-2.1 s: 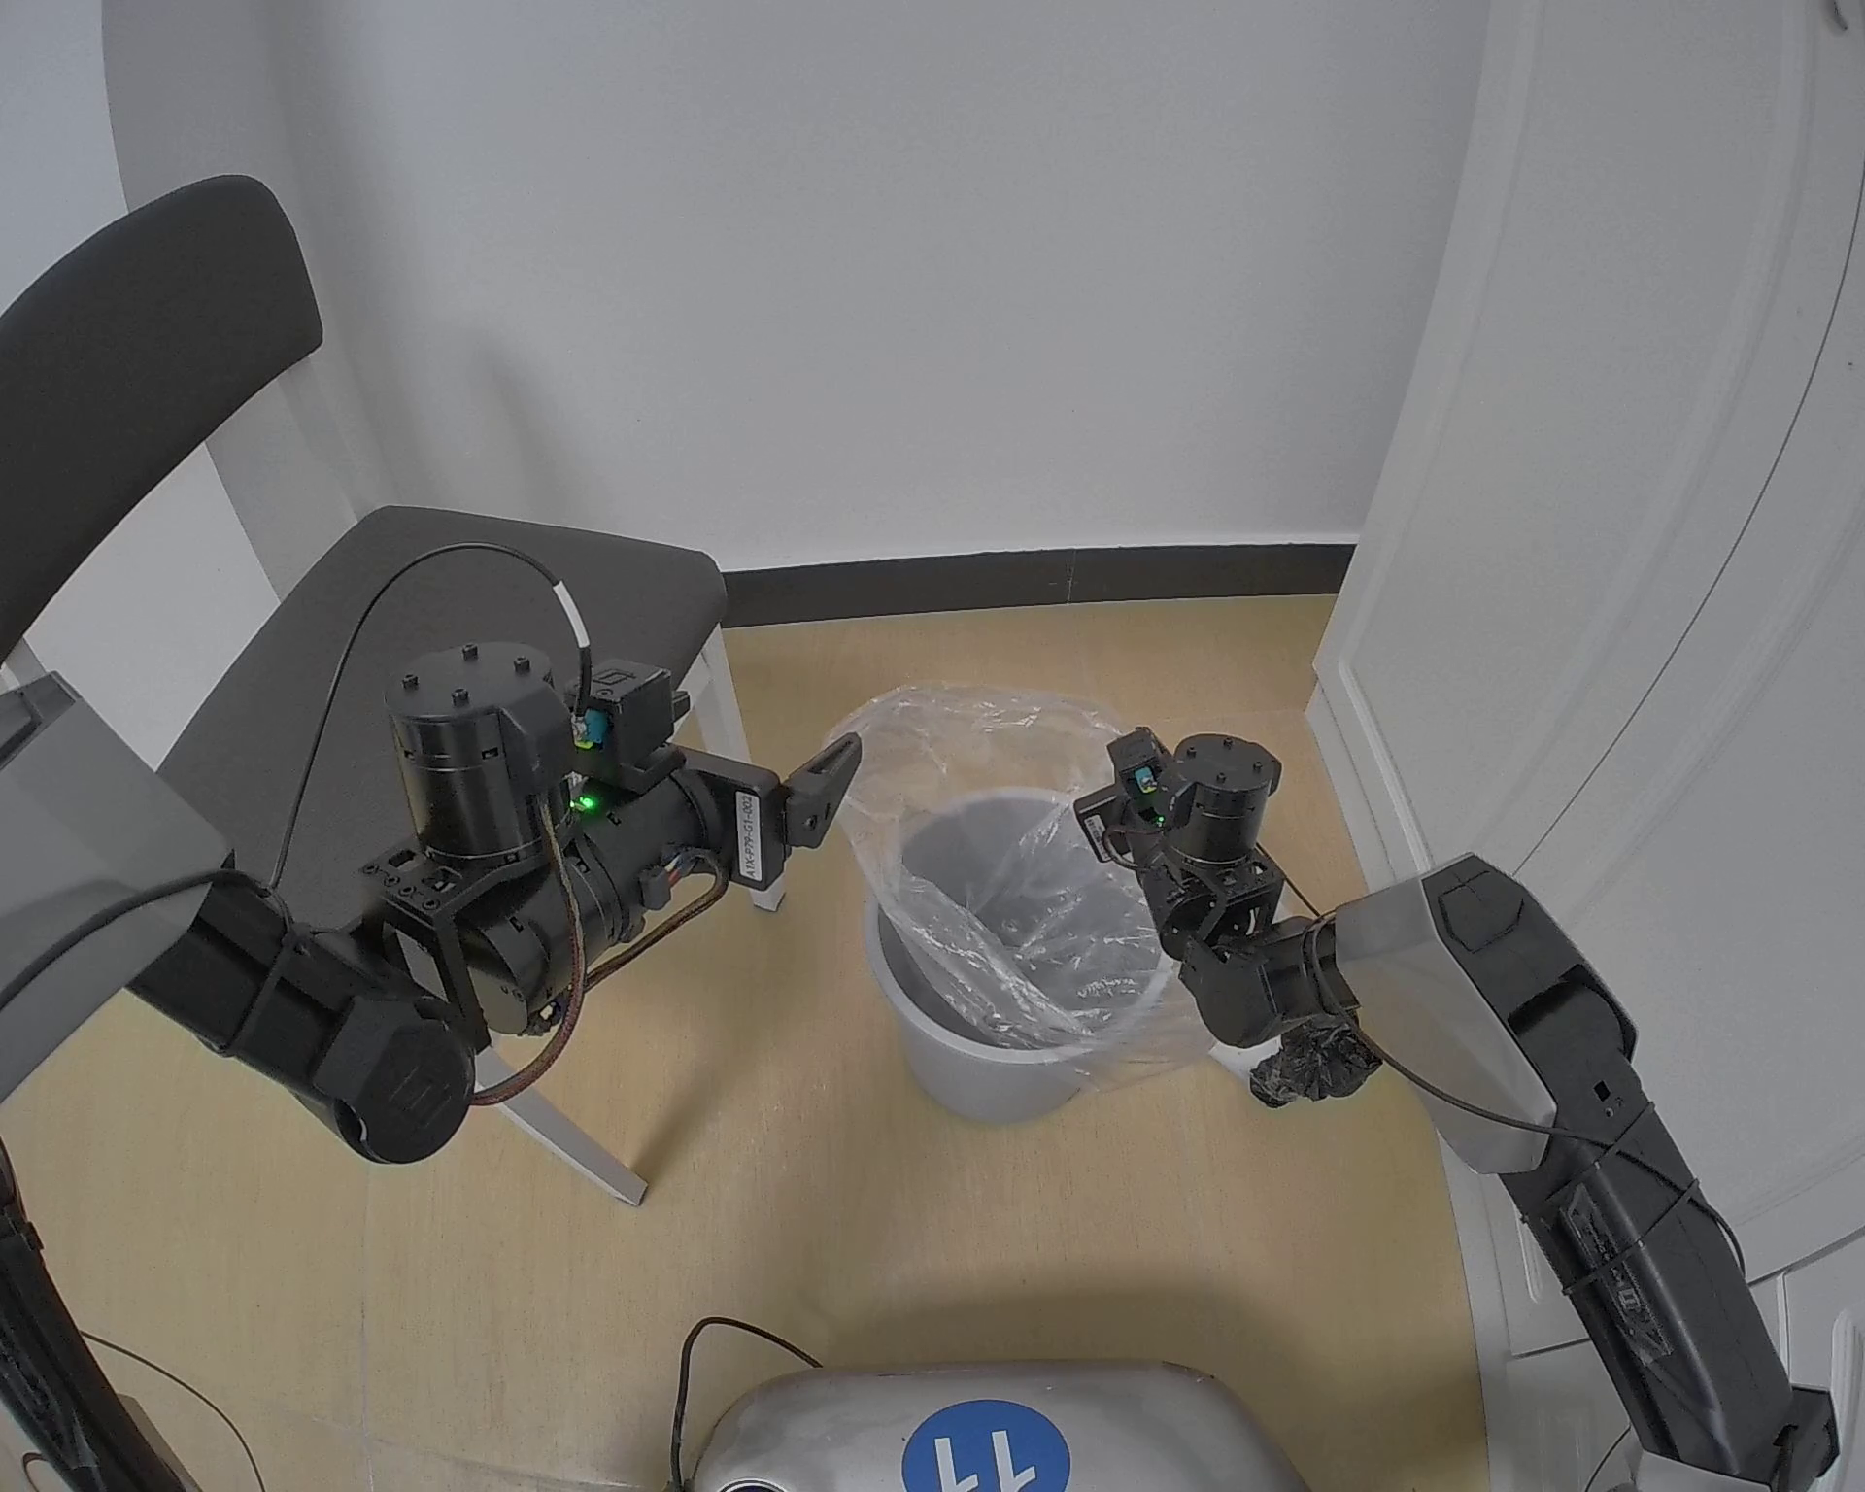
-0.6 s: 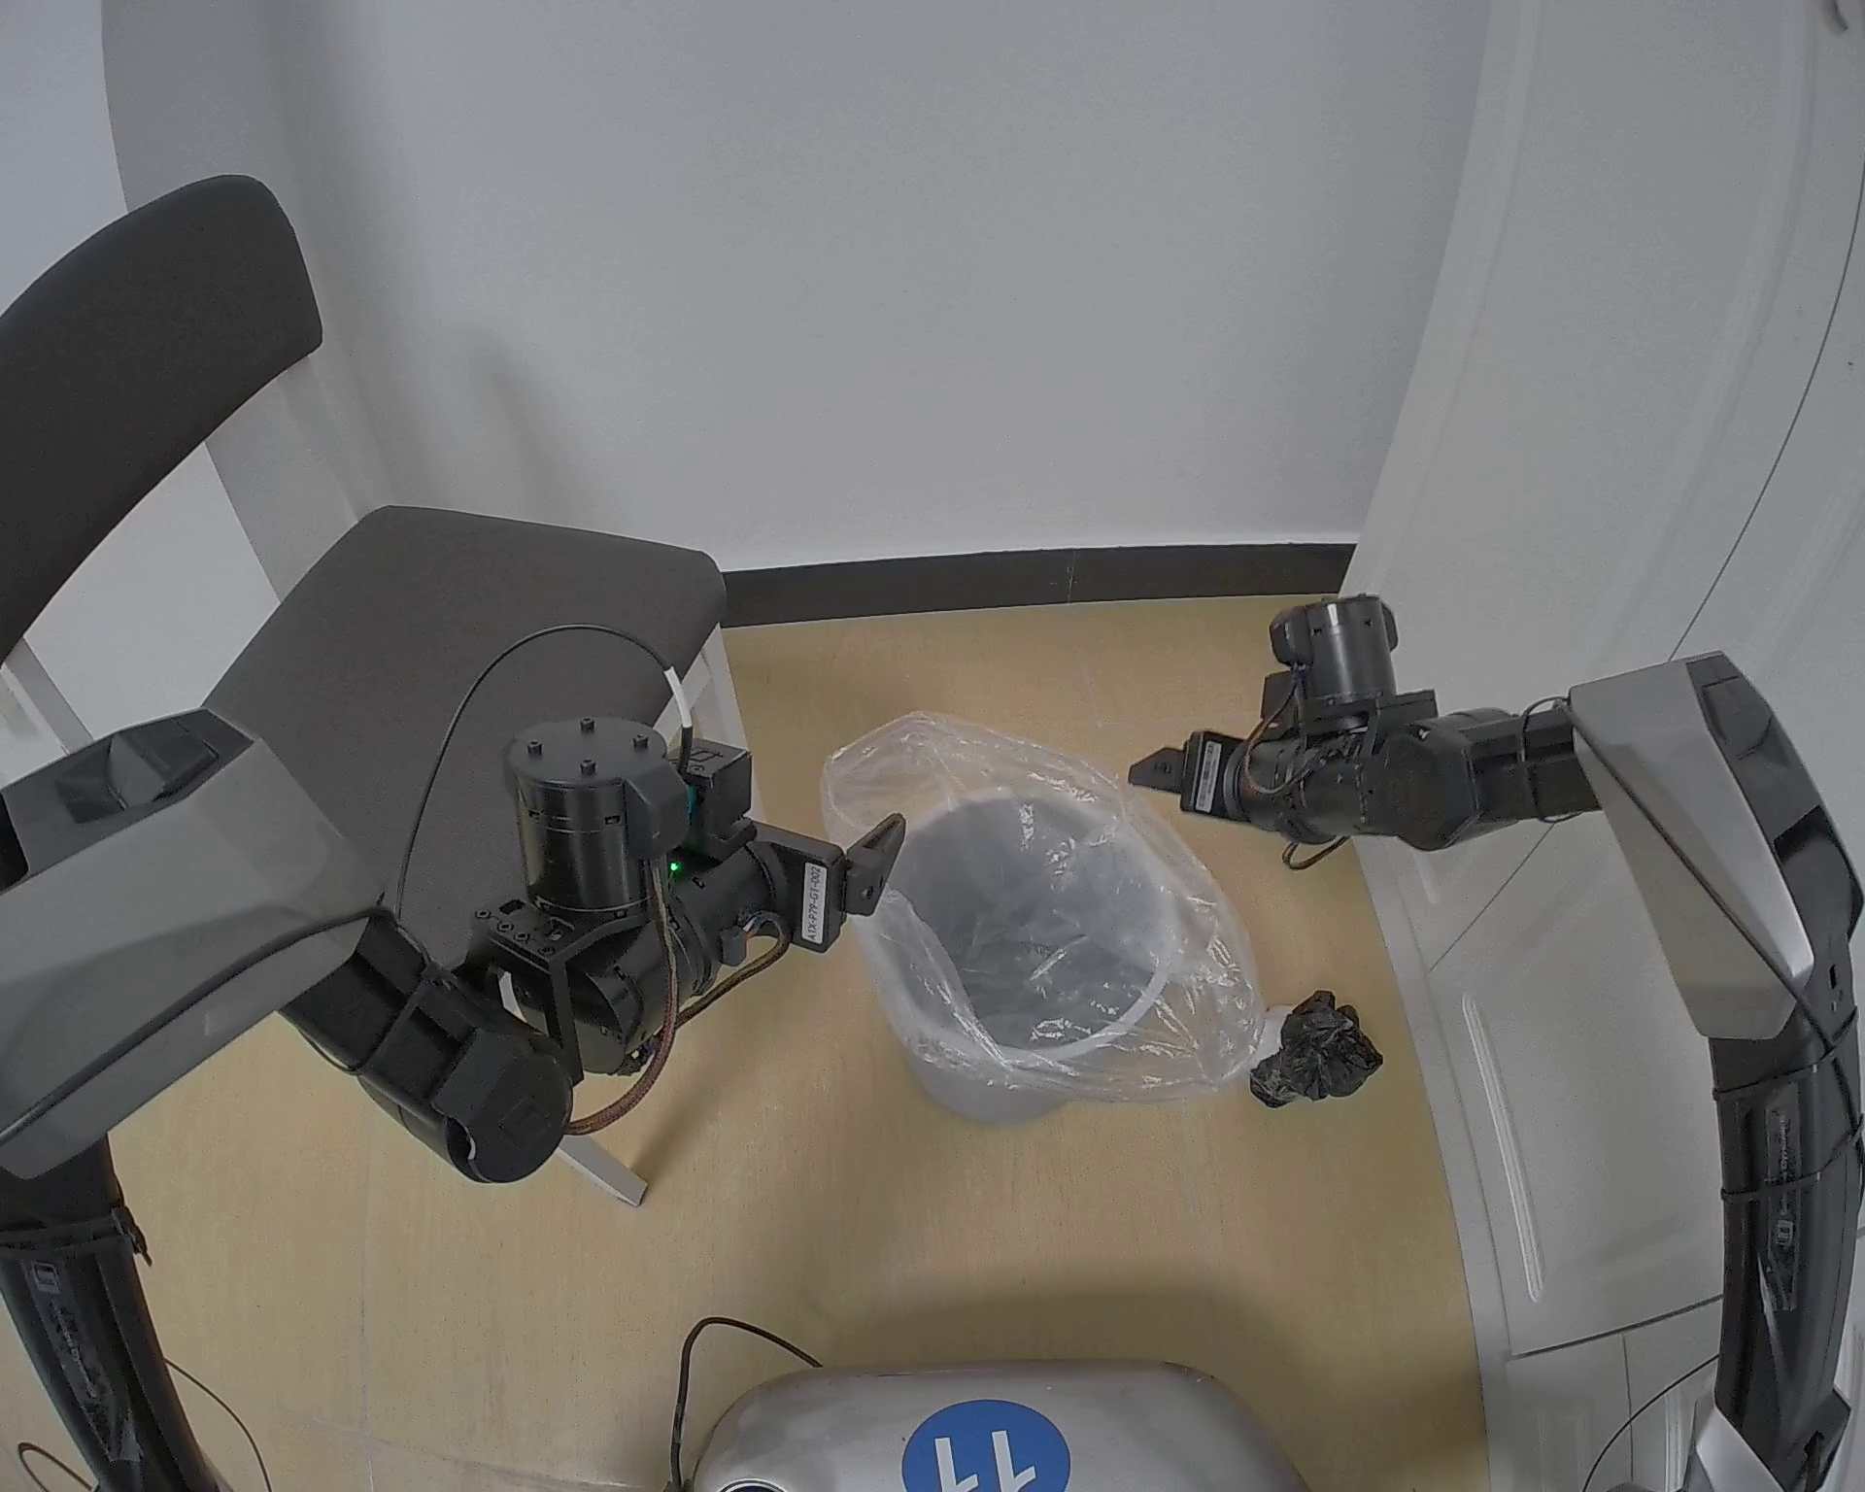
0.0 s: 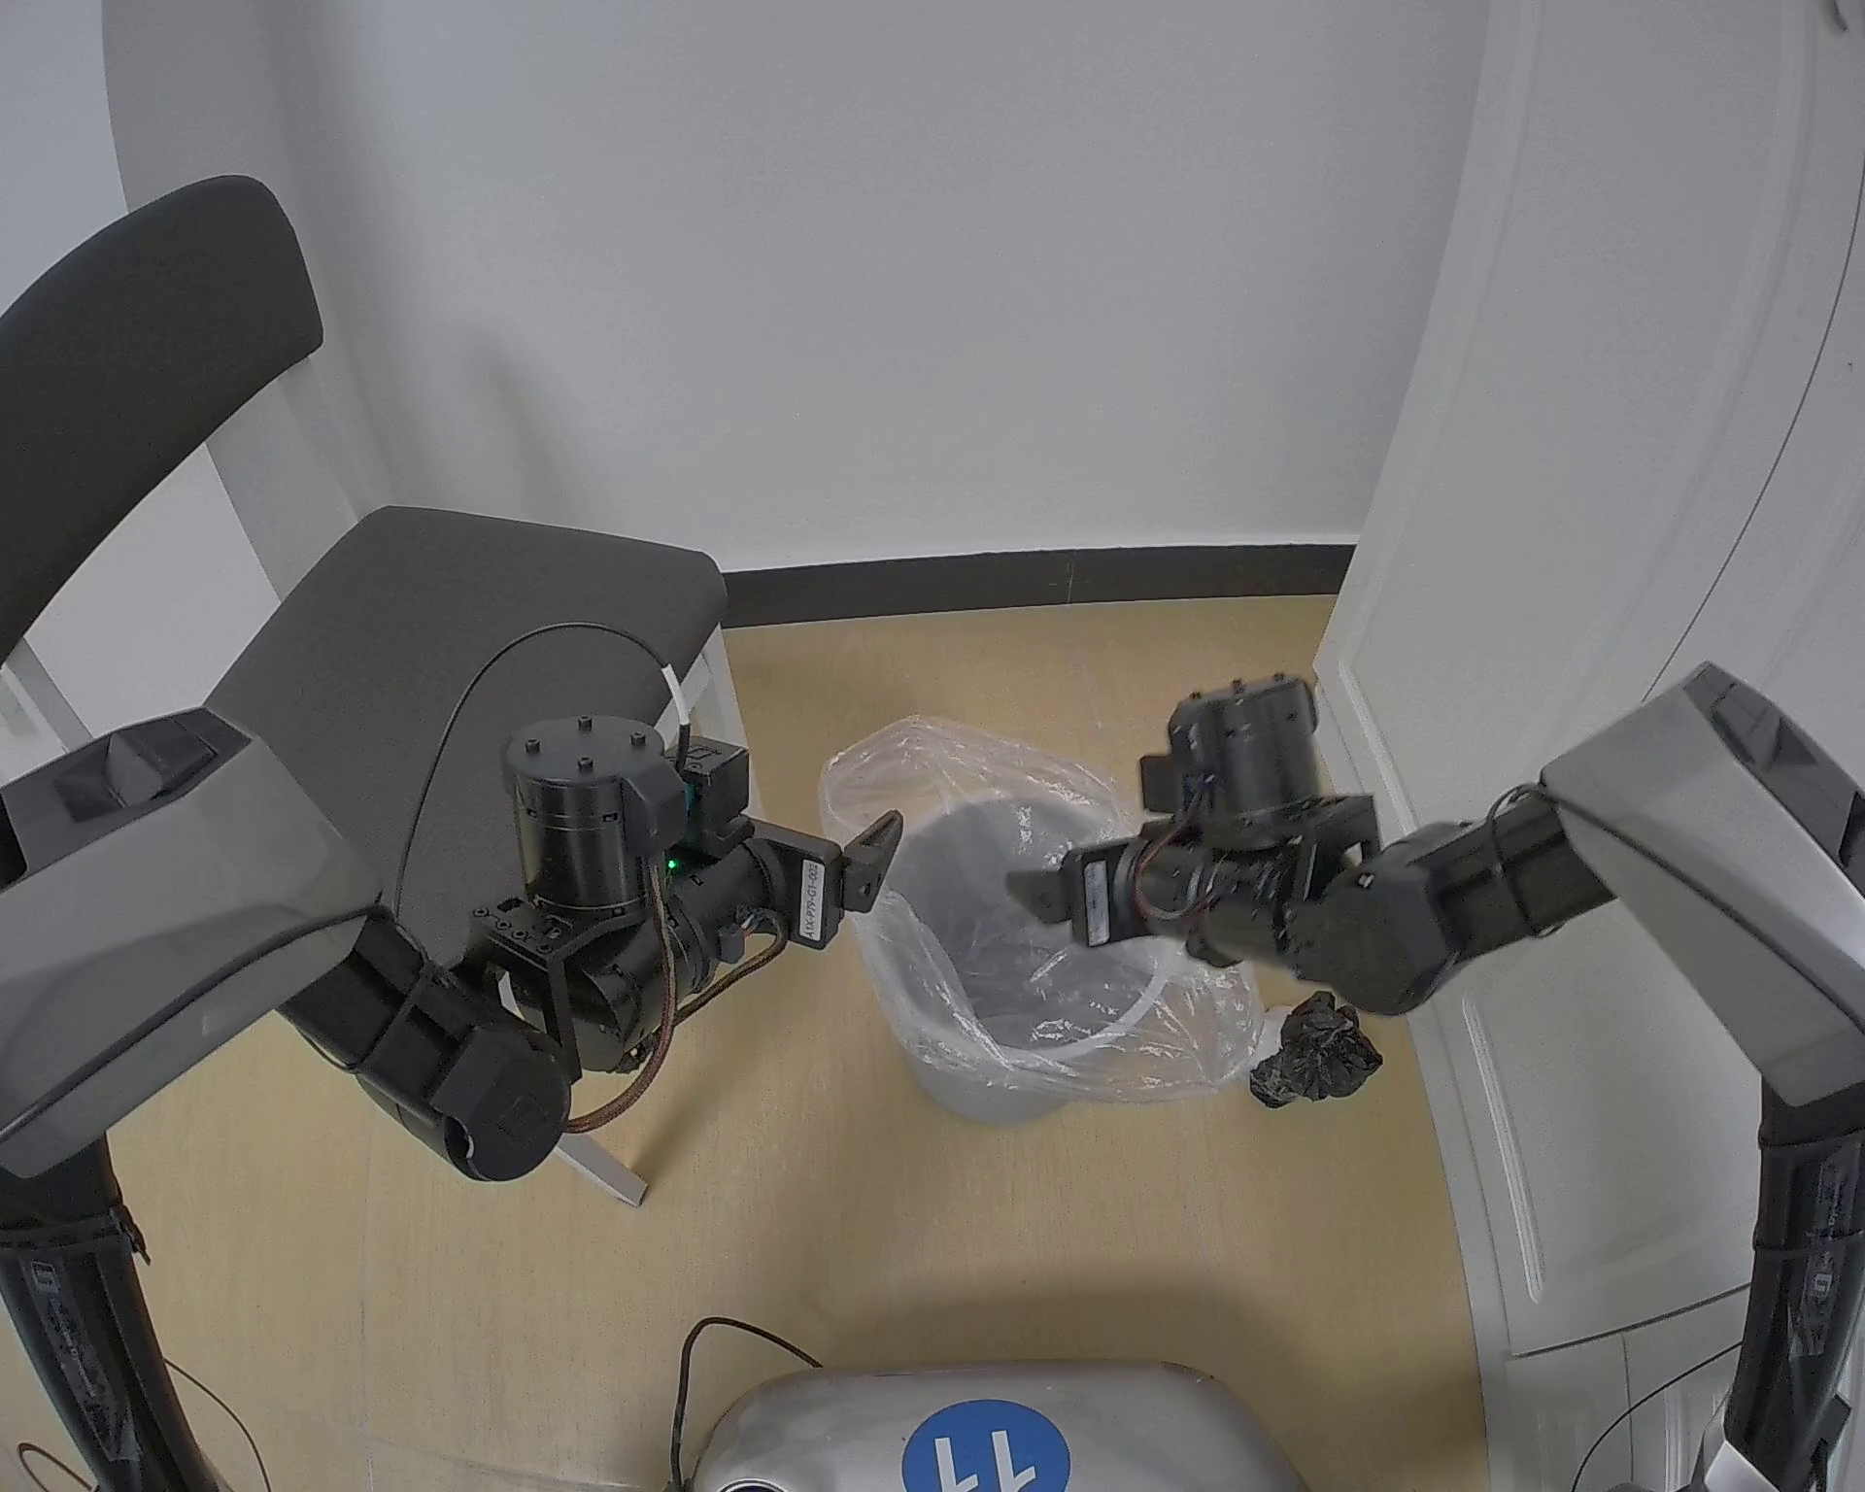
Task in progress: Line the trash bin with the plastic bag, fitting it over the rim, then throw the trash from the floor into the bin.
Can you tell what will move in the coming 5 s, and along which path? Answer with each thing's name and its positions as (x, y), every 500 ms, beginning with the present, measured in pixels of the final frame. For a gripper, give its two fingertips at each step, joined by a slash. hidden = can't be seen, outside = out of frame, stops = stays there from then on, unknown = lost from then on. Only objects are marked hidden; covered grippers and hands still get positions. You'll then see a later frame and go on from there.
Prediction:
robot's right gripper: (1015, 887)/(1147, 859) (908, 1023)/(1036, 973) (933, 989)/(957, 981) (880, 1010)/(886, 1007) (830, 1024)/(962, 973) (998, 873)/(1141, 832) (1081, 820)/(1214, 805) (1089, 876)/(1198, 862) (1189, 800)/(1195, 800) (1175, 780)/(1227, 782) (1144, 778)/(1263, 783)

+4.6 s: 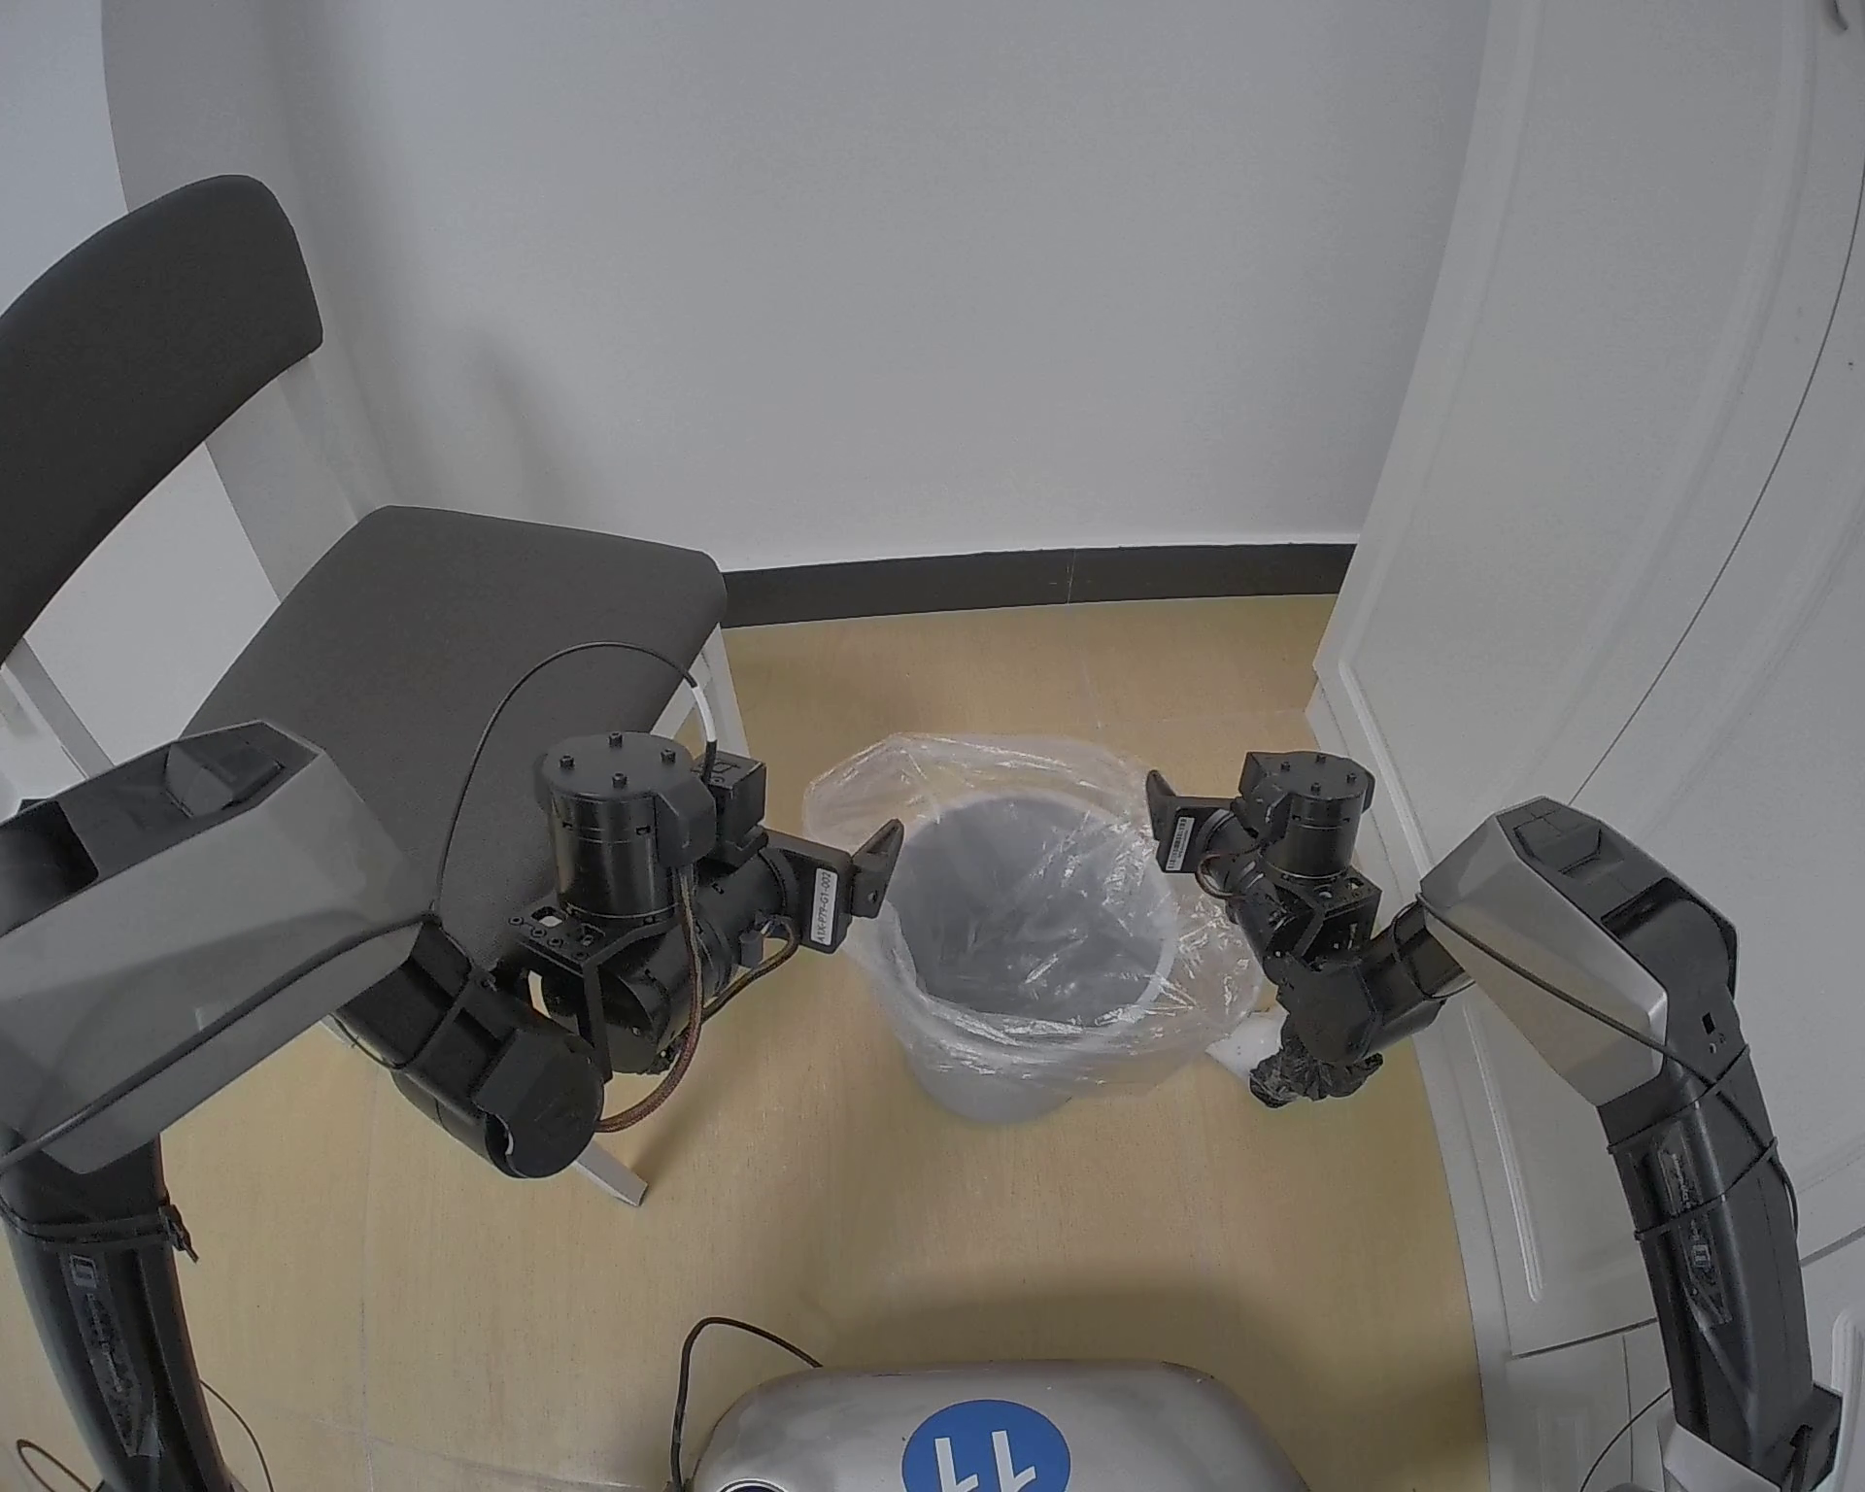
clear plastic bag: (1032, 918) (1034, 916) (1035, 915) (1029, 925) (1025, 941) (1024, 956) stops
robot's left gripper: (738, 792)/(889, 834) (755, 807)/(900, 838) (719, 828)/(851, 841) (704, 875)/(832, 892) (688, 882)/(814, 898) (672, 899)/(796, 916) (673, 931)/(794, 953) (674, 937)/(794, 960) (655, 915)/(785, 945) (667, 889)/(804, 921) (676, 894)/(815, 927)
robot's right gripper: (1152, 780)/(1245, 784) (1141, 785)/(1261, 787) (1148, 824)/(1266, 822) (1179, 823)/(1291, 824) (1172, 849)/(1279, 852) (1177, 868)/(1283, 870) (1175, 891)/(1280, 892) (1184, 867)/(1290, 869) (1152, 872)/(1274, 860) (1016, 985)/(1145, 955) (971, 1091)/(1099, 1046)

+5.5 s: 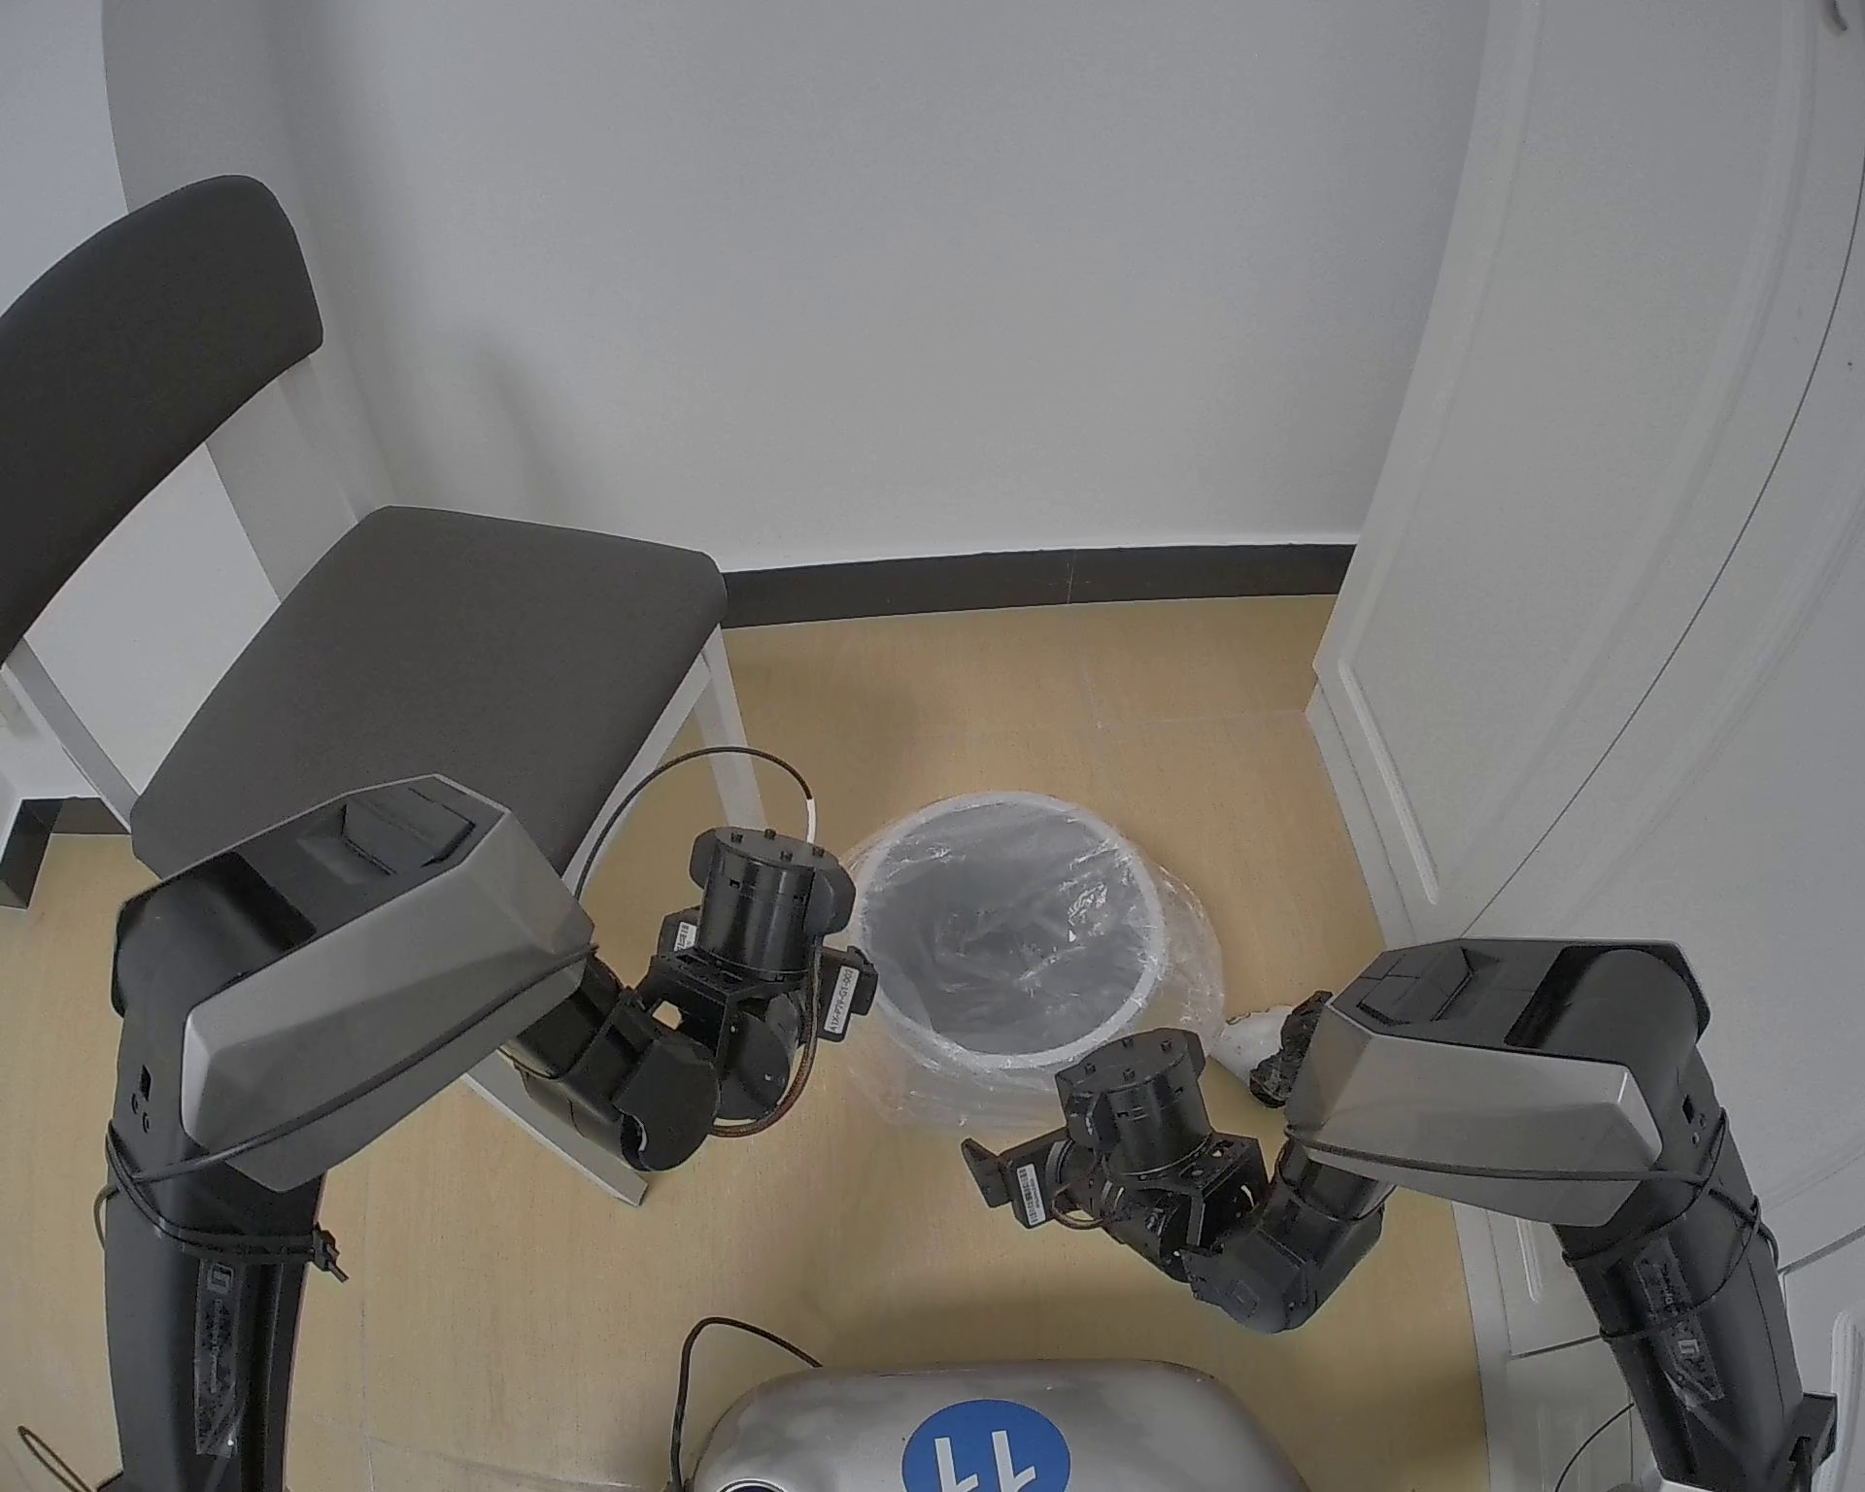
robot's left gripper: (708, 921)/(846, 959) (694, 940)/(825, 976) (700, 961)/(824, 987) (708, 1011)/(830, 1025) (688, 1009)/(814, 1032) (682, 982)/(811, 1006) (688, 966)/(819, 989) (704, 932)/(836, 949) (745, 900)/(874, 905) (767, 911)/(893, 914) (747, 895)/(871, 890)
robot's right gripper: (976, 1143)/(1100, 1093) (969, 1156)/(1089, 1124) (972, 1157)/(1092, 1124) (1008, 1076)/(1136, 1038) (1146, 896)/(1268, 877) (1191, 947)/(1301, 924) (1174, 935)/(1280, 927) (1159, 941)/(1263, 939) (1159, 949)/(1261, 956) (1146, 898)/(1246, 912) (1145, 903)/(1244, 919)

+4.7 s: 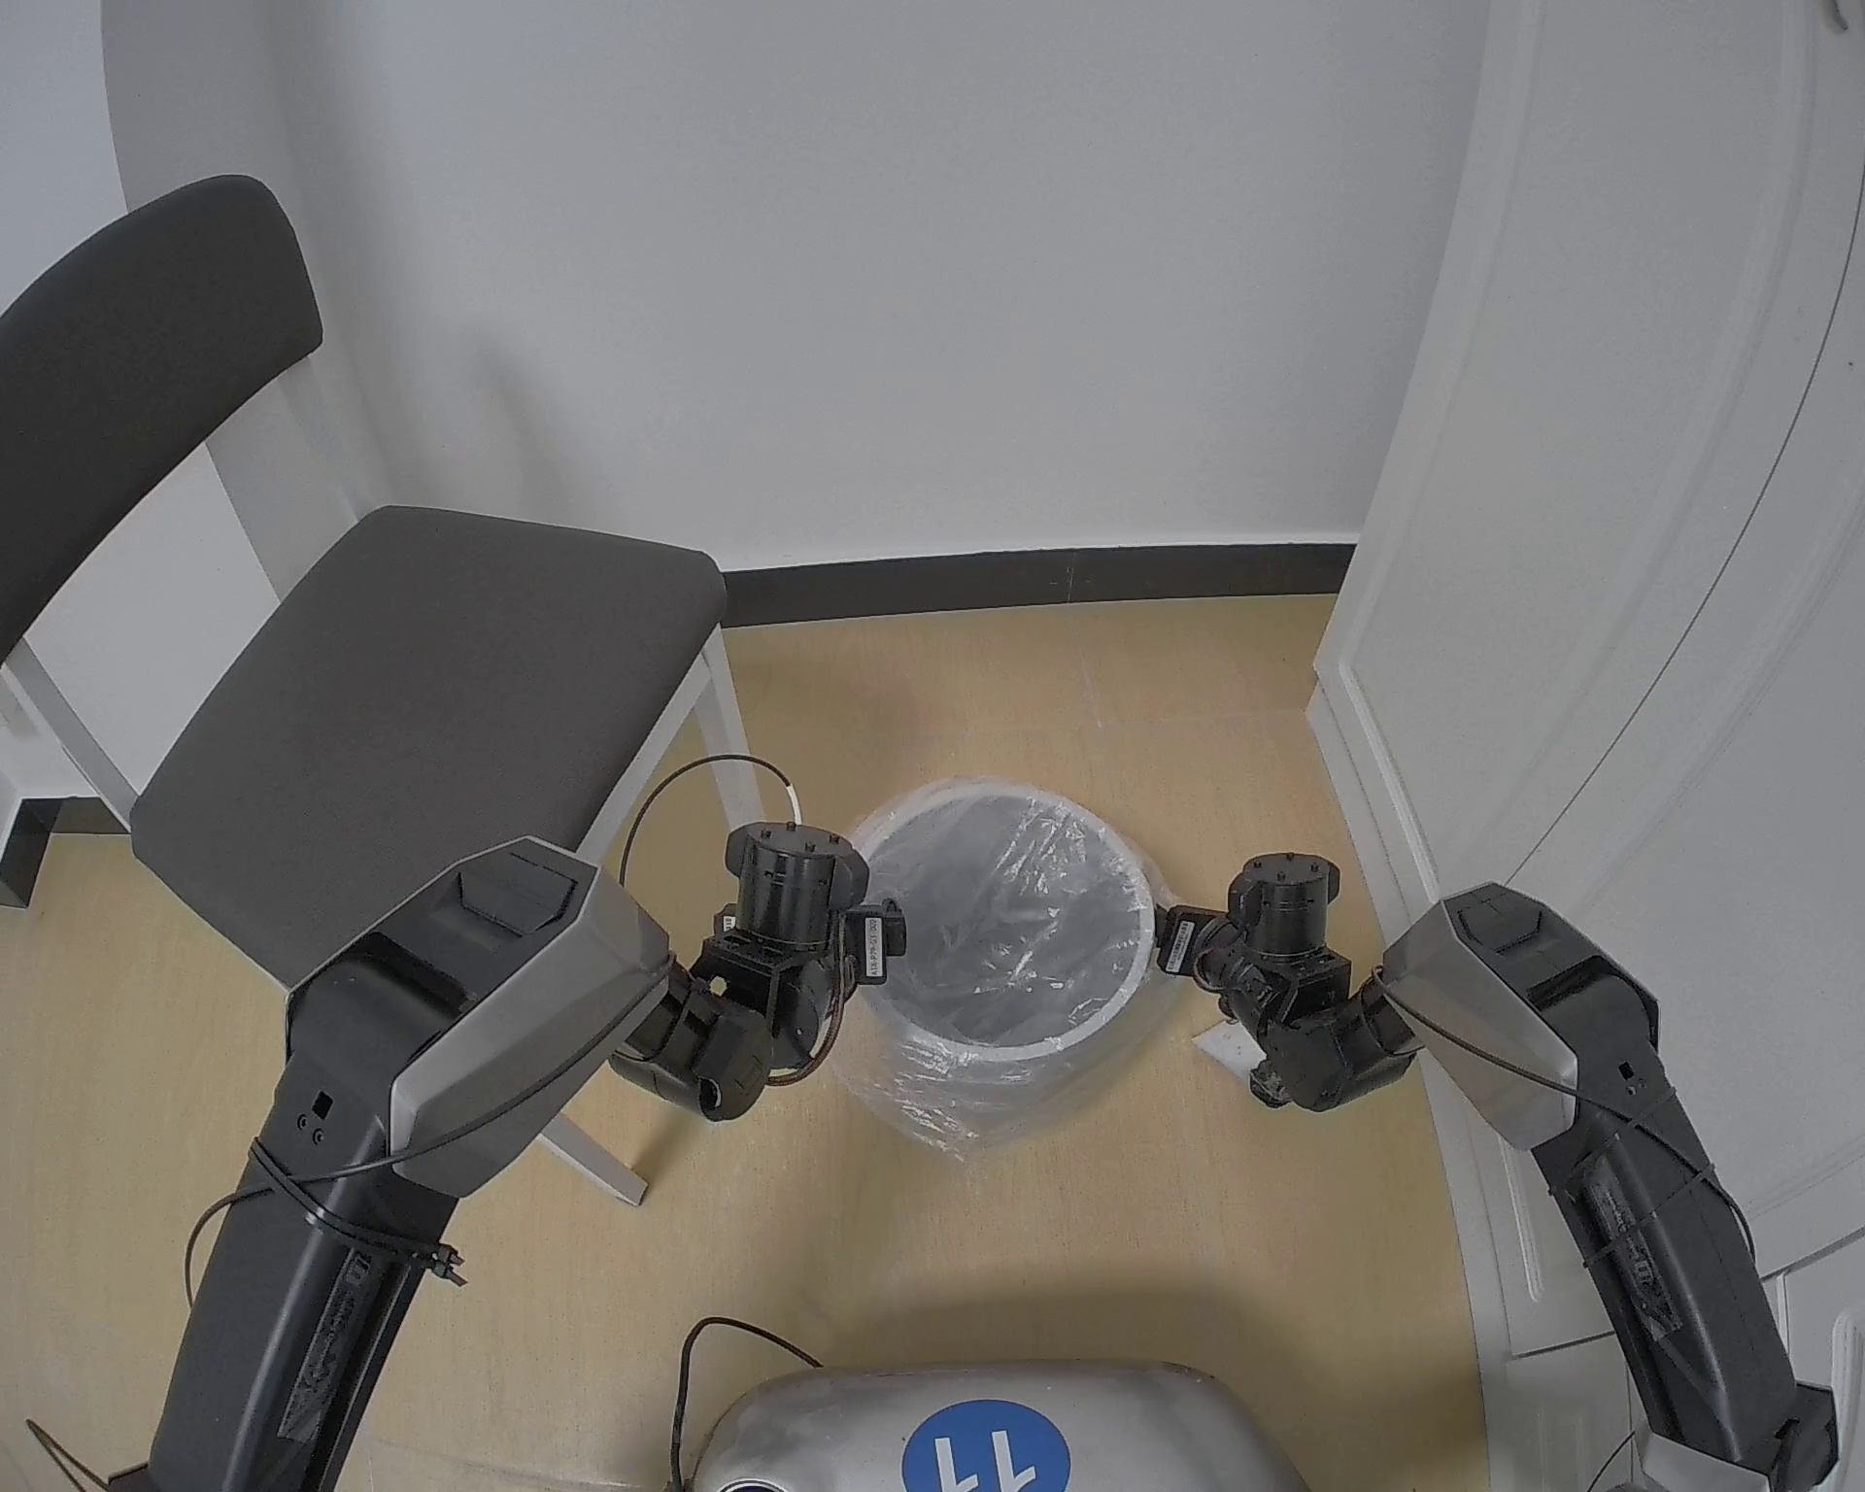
robot's left gripper: (760, 910)/(884, 911) (741, 882)/(865, 874) (723, 860)/(846, 849) (713, 875)/(833, 864) (710, 920)/(826, 903) (707, 944)/(821, 927) (694, 922)/(811, 904) (717, 908)/(846, 897) (734, 901)/(868, 891) stops
robot's right gripper: (1146, 902)/(1245, 917) (1145, 904)/(1244, 919) (1145, 904)/(1244, 919) (1145, 904)/(1244, 920) (1146, 904)/(1244, 919) (1146, 906)/(1245, 920) (1151, 907)/(1252, 919) (1176, 906)/(1280, 916) (1160, 951)/(1265, 953) (1207, 926)/(1307, 933) (1239, 926)/(1339, 932)

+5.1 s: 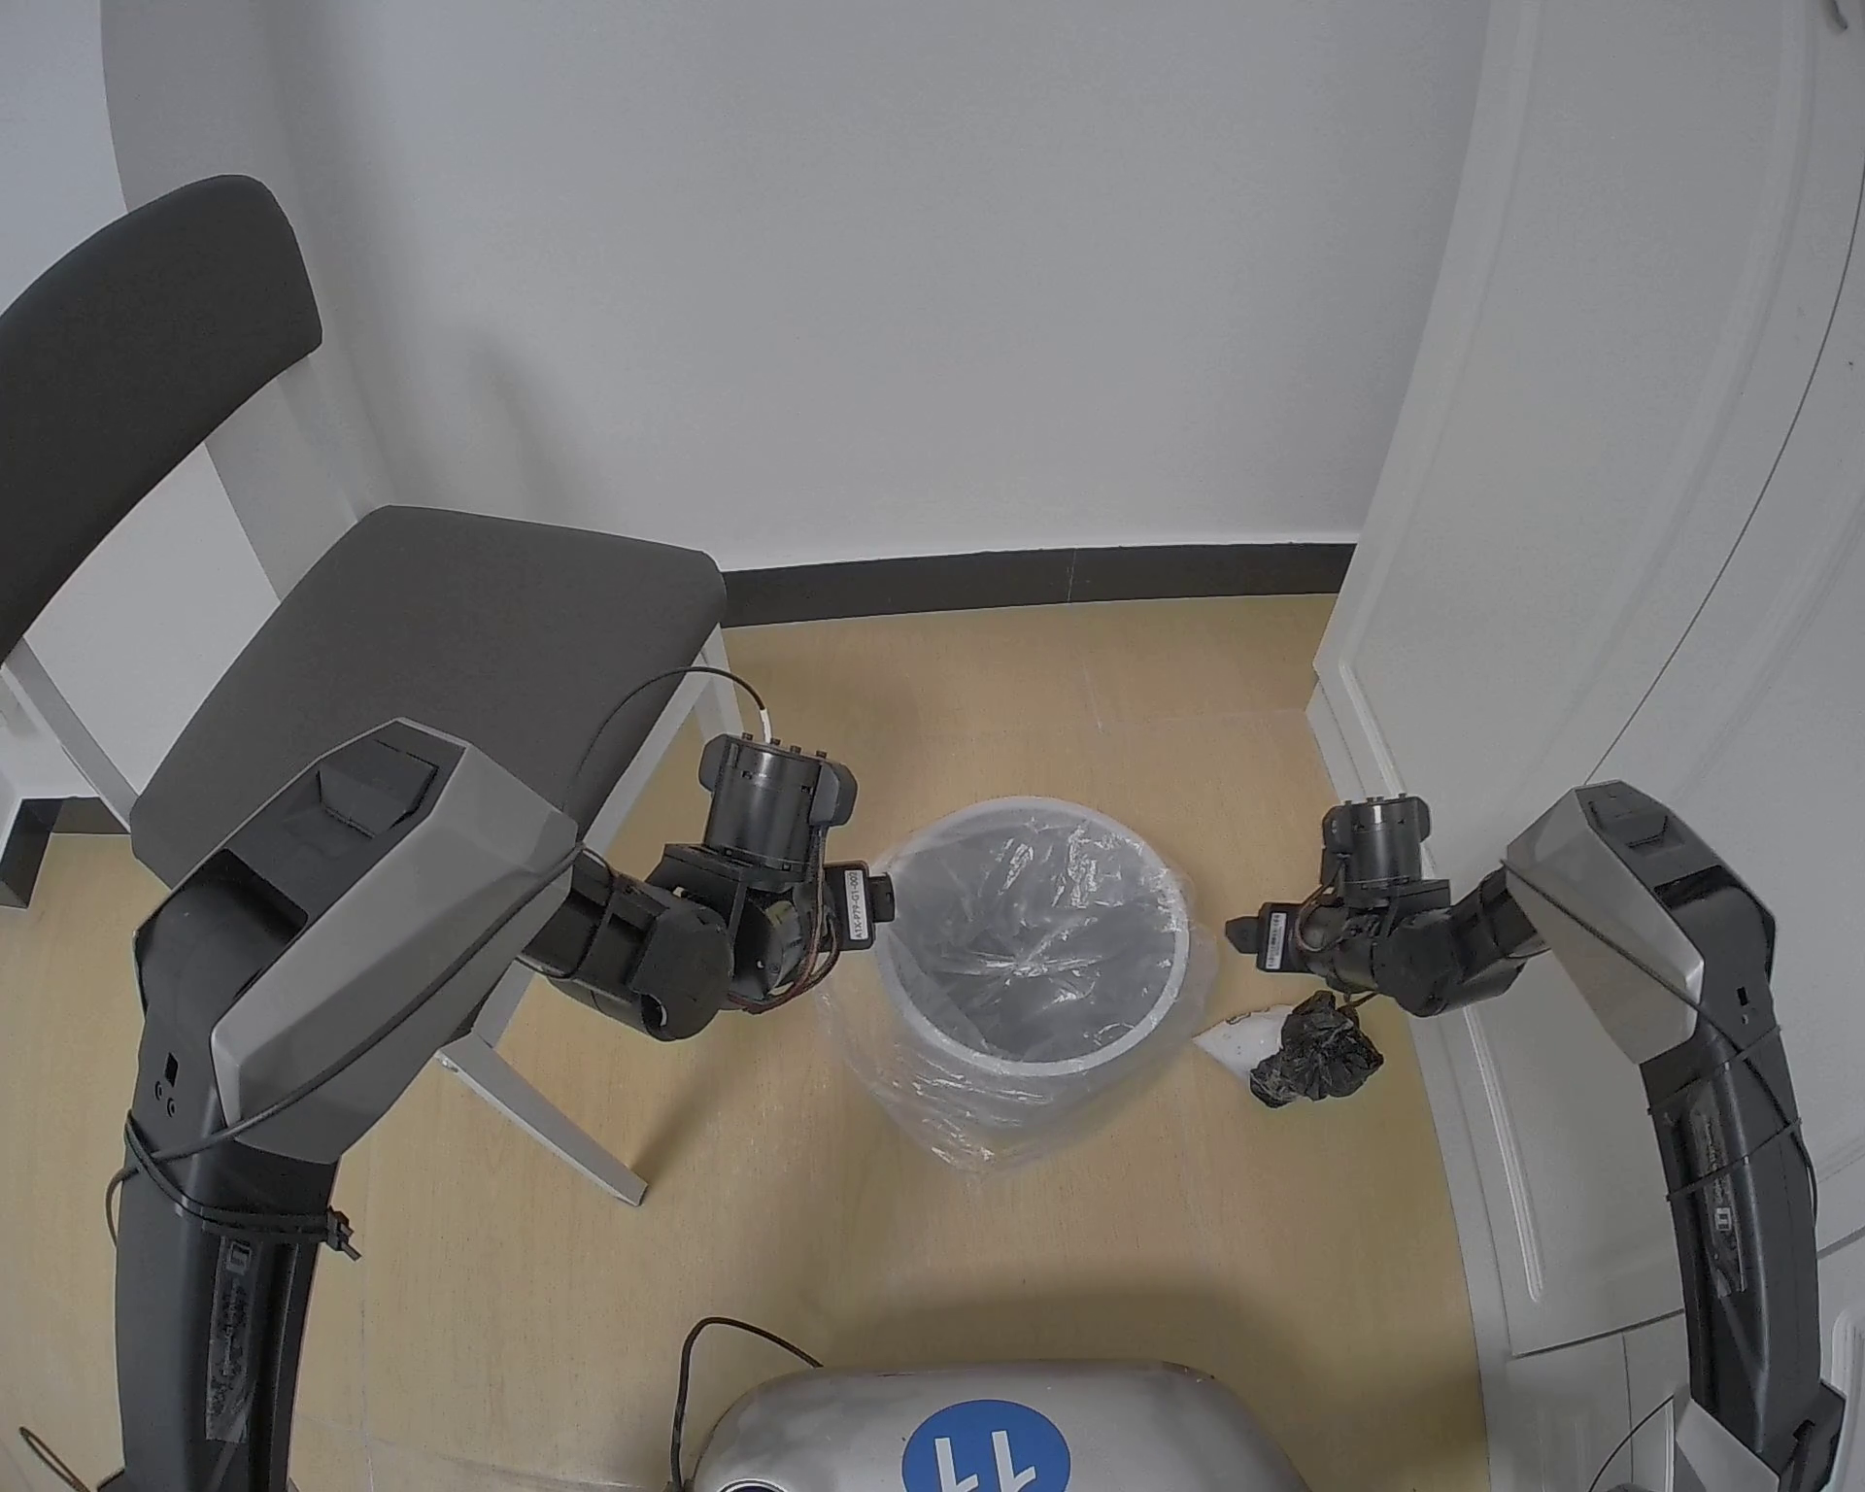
robot's left gripper: (738, 901)/(872, 891) (736, 898)/(870, 887) (739, 901)/(873, 892) (799, 935)/(931, 928) (805, 965)/(931, 957) (757, 968)/(881, 961) (753, 955)/(879, 946) (759, 956)/(885, 948) (760, 956)/(886, 947) (760, 956)/(886, 948) (769, 969)/(897, 964)
robot's right gripper: (1231, 932)/(1332, 935) (1179, 972)/(1281, 967) (1168, 974)/(1270, 975) (1205, 935)/(1308, 938) (1214, 916)/(1317, 922) (1232, 906)/(1334, 913) (1203, 871)/(1306, 891) (1095, 853)/(1202, 879) (1123, 909)/(1235, 908) (1140, 939)/(1252, 928) (1111, 931)/(1226, 927)

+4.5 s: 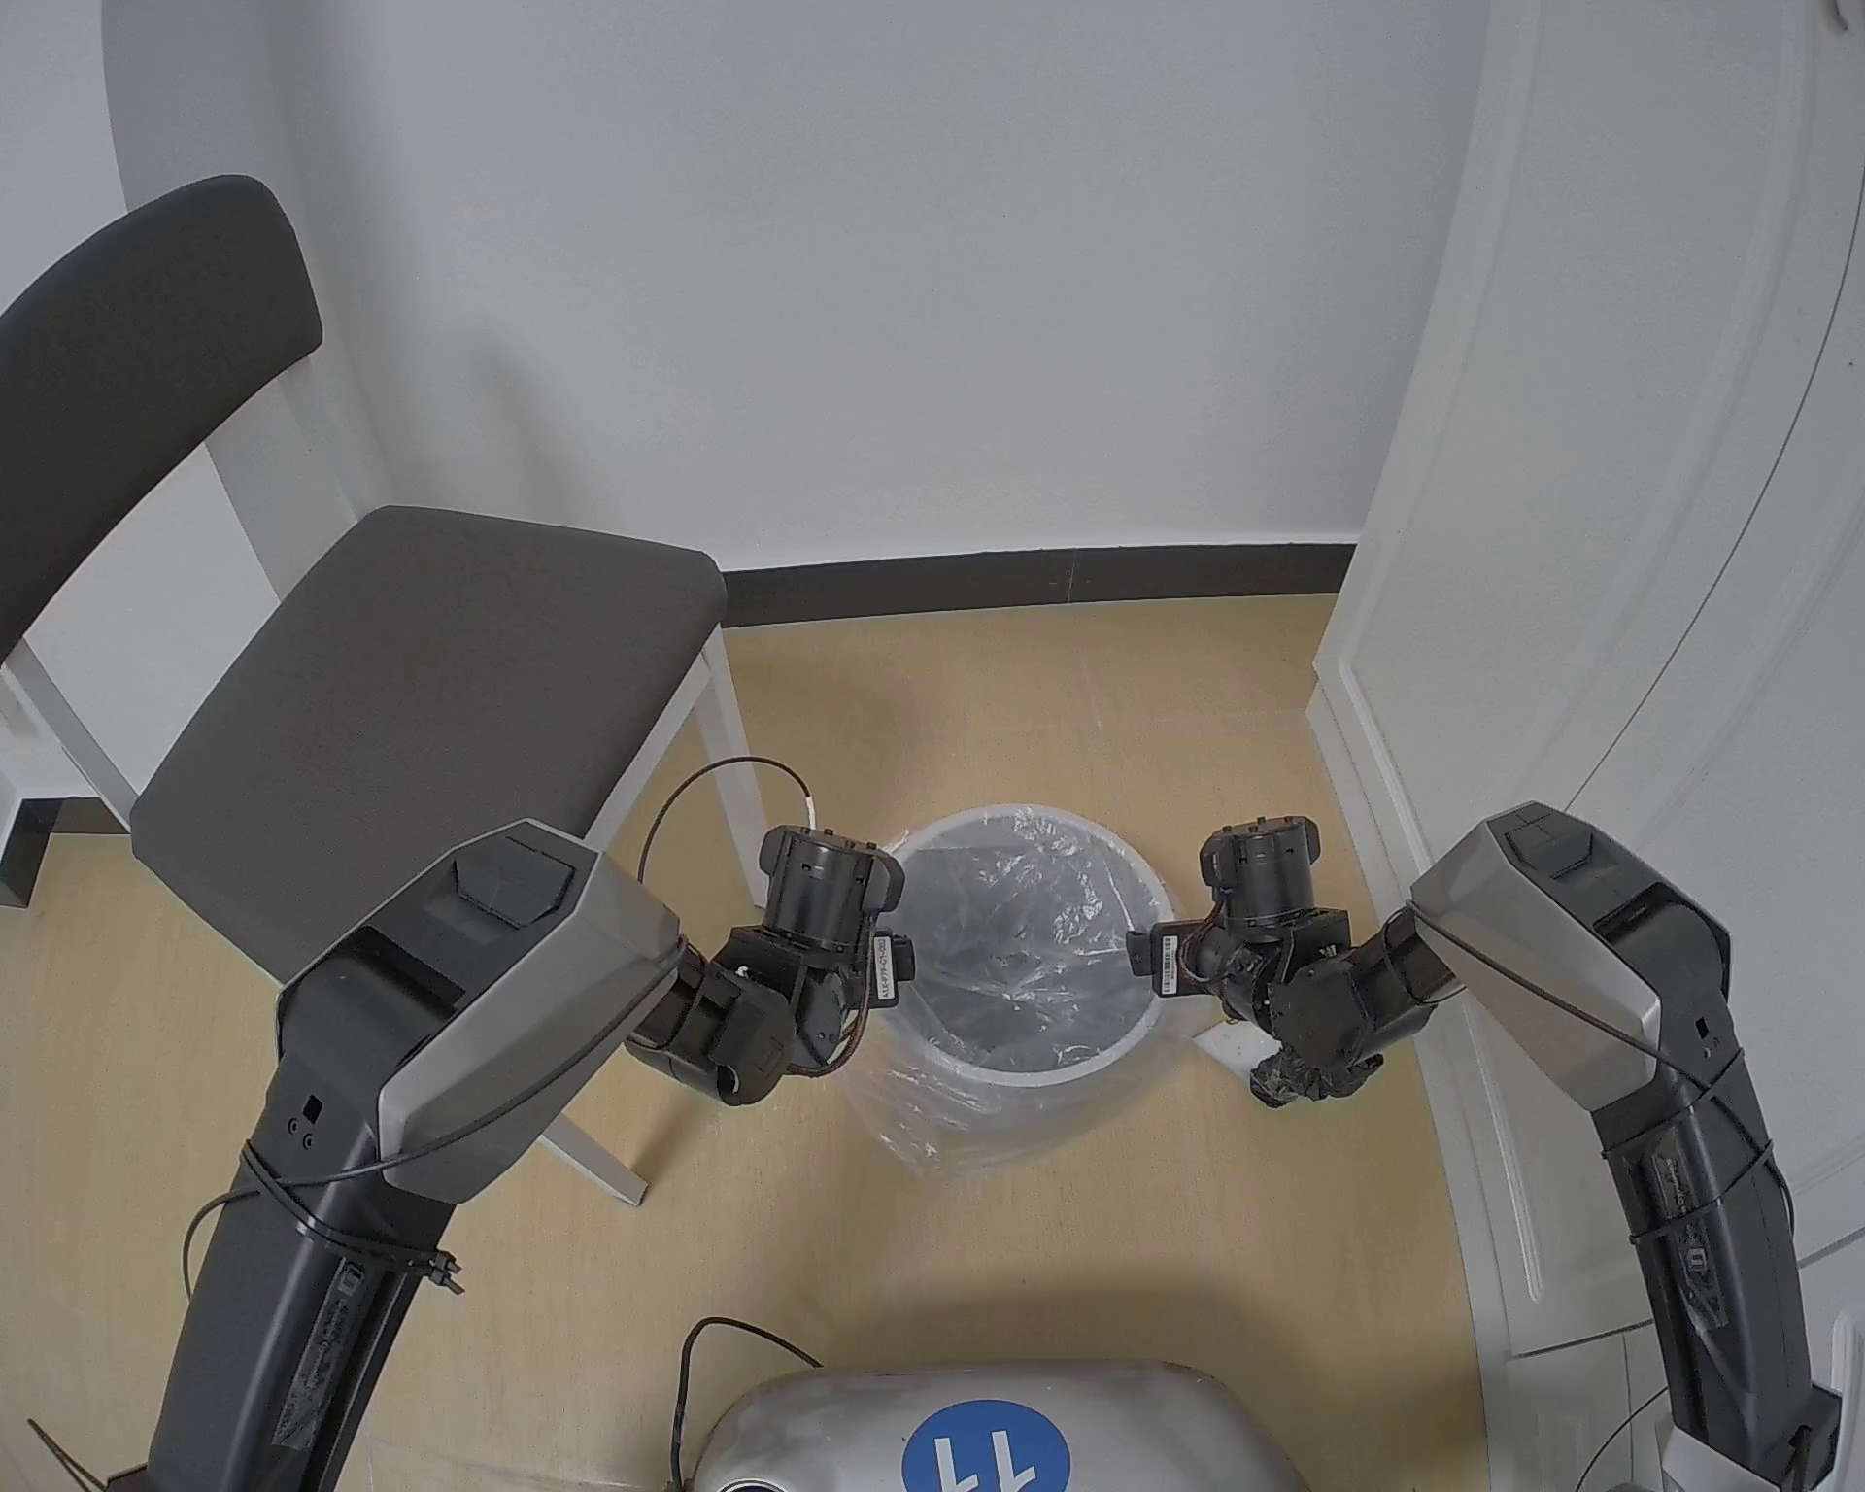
robot's left gripper: (760, 956)/(886, 948) (769, 969)/(897, 964) (771, 967)/(899, 963) (770, 968)/(899, 964) (765, 973)/(894, 970) (766, 939)/(898, 933) (767, 890)/(910, 893) (743, 806)/(912, 840) (691, 708)/(878, 740) (636, 652)/(829, 687) (582, 624)/(782, 662)
robot's right gripper: (1140, 939)/(1252, 928) (1111, 931)/(1226, 927) (1090, 916)/(1202, 919) (1100, 893)/(1209, 905) (1100, 928)/(1212, 933) (1124, 881)/(1240, 889) (1234, 879)/(1351, 881) (1305, 941)/(1409, 950) (1274, 971)/(1368, 990) (1255, 1009)/(1349, 1027) (1274, 1031)/(1369, 1046)

